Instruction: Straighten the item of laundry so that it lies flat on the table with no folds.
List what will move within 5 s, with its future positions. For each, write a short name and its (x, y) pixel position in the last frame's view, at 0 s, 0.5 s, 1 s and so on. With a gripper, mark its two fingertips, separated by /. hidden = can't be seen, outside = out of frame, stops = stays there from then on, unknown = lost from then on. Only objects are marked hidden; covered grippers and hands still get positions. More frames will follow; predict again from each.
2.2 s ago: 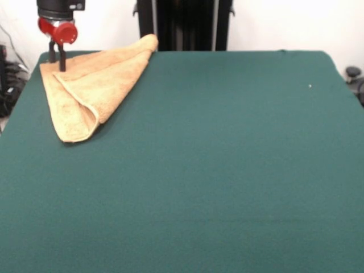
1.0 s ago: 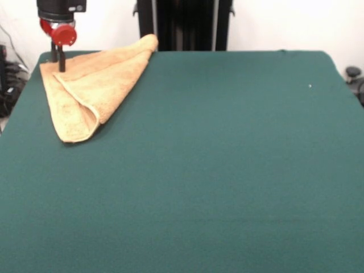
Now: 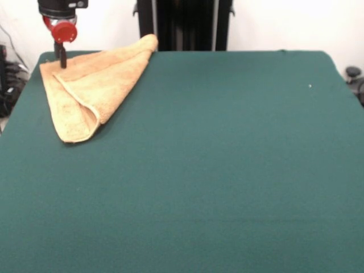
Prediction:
gripper: (64, 67)/(59, 60) (65, 67)/(60, 59) (64, 70)/(59, 62) (69, 73)/(64, 67) (81, 80)/(76, 73) (81, 81)/(76, 74) (81, 82)/(75, 74) (81, 83)/(75, 75) (80, 82)/(75, 75) (76, 79)/(74, 76) (78, 82)/(72, 74)

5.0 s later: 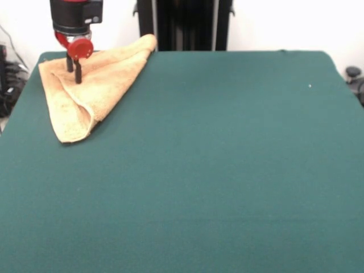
orange towel: (89, 84) (90, 84) (90, 84) (90, 84) (90, 84) (89, 84) (89, 84) (89, 84) (93, 85) (99, 86) (104, 87)
gripper: (78, 82)/(72, 74) (79, 81)/(72, 72) (83, 78)/(77, 69) (85, 78)/(79, 69) (83, 78)/(77, 69) (80, 76)/(78, 74) (79, 75)/(79, 75) (79, 73)/(79, 73) (88, 74)/(88, 74) (112, 80)/(112, 80) (145, 84)/(145, 84)

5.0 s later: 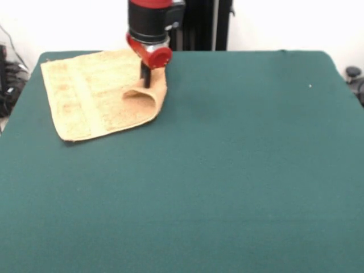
orange towel: (104, 87) (107, 88) (108, 88) (111, 88) (124, 88) (127, 87) (127, 85) (129, 83) stops
gripper: (144, 84)/(144, 84) (161, 89)/(161, 89) (163, 96)/(163, 96) (172, 93)/(172, 93) (191, 86)/(191, 86) (193, 88)/(193, 88) (192, 85)/(192, 85) (191, 67)/(191, 67) (193, 75)/(189, 58) (193, 75)/(189, 58) (192, 67)/(188, 50)

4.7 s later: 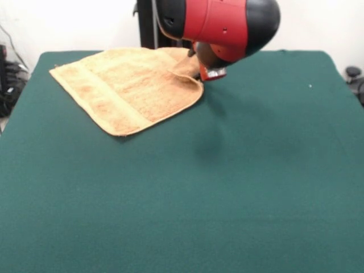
orange towel: (131, 85) (131, 85) (131, 85) (131, 85) (131, 85) (131, 85) (131, 85) (132, 85) (133, 85) (137, 86) (138, 86)
gripper: (193, 75)/(189, 58) (191, 65)/(187, 48) (177, 48)/(173, 30) (142, 44)/(140, 27) (116, 56)/(116, 41) (124, 74)/(123, 62) (140, 89)/(138, 80) (168, 88)/(165, 80) (181, 86)/(177, 77) (180, 81)/(176, 71) (183, 82)/(178, 74)

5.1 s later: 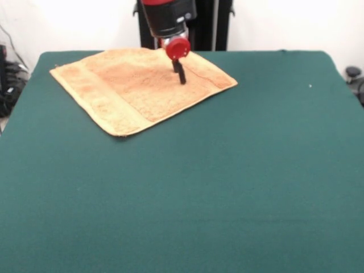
gripper: (183, 81)/(178, 74) (194, 77)/(187, 70) (201, 62)/(193, 53) (182, 46)/(182, 46) (175, 49)/(175, 49) (154, 43)/(154, 43) (140, 44)/(140, 44) (135, 64)/(135, 64) (125, 67)/(125, 67) (120, 66)/(120, 66) (115, 73)/(115, 73)

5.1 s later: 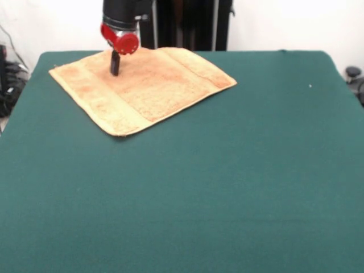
gripper: (113, 73)/(113, 73) (102, 73)/(102, 73) (93, 69)/(93, 69) (84, 68)/(84, 68) (79, 81)/(79, 81) (82, 93)/(82, 93) (95, 106)/(95, 106) (107, 110)/(107, 110) (120, 112)/(120, 112) (139, 117)/(139, 117) (137, 118)/(137, 118)

